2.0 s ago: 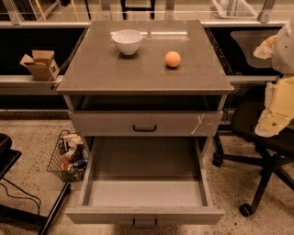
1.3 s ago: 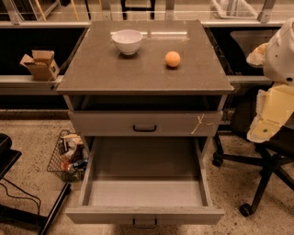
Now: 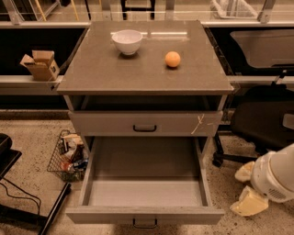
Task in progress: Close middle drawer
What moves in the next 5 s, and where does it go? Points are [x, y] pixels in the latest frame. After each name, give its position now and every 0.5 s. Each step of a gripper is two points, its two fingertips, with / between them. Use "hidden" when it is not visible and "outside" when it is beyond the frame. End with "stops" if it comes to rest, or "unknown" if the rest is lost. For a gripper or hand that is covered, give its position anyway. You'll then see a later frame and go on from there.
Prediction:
gray drawer with black handle: [145, 181] [145, 181] [145, 181] [145, 181] [145, 181] [145, 181] [145, 181] [145, 181] [145, 178] [145, 174] [145, 170]
robot gripper: [236, 176]/[232, 209] [235, 201]/[233, 215] [235, 209]/[233, 218] [229, 213]/[228, 222] [213, 225]/[211, 233] [200, 230]/[199, 233] [187, 233]/[185, 233] [181, 233]/[180, 233] [175, 233]/[176, 233] [174, 229]/[176, 233] [175, 215]/[177, 221]

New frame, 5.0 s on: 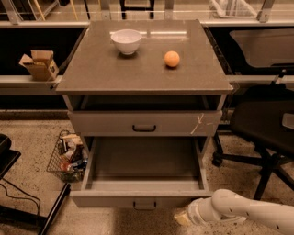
gray drawer with black handle: [145, 170] [145, 164] [145, 159] [145, 155] [145, 151] [146, 149] [146, 146] [146, 145] [146, 144] stops
robot gripper: [175, 215]/[177, 221] [176, 201]/[179, 207] [177, 190]/[180, 196] [179, 180]/[183, 186] [181, 168]/[184, 174] [180, 162]/[183, 169] [177, 160]/[180, 166] [178, 160]/[178, 168] [178, 162]/[172, 172] stops

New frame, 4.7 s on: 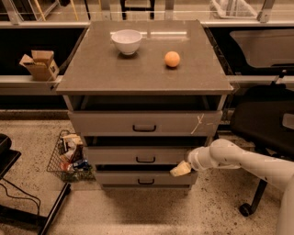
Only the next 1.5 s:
robot gripper: [178, 162]/[171, 173] [177, 161]/[174, 171] [177, 161]/[177, 169] [176, 161]/[179, 168]

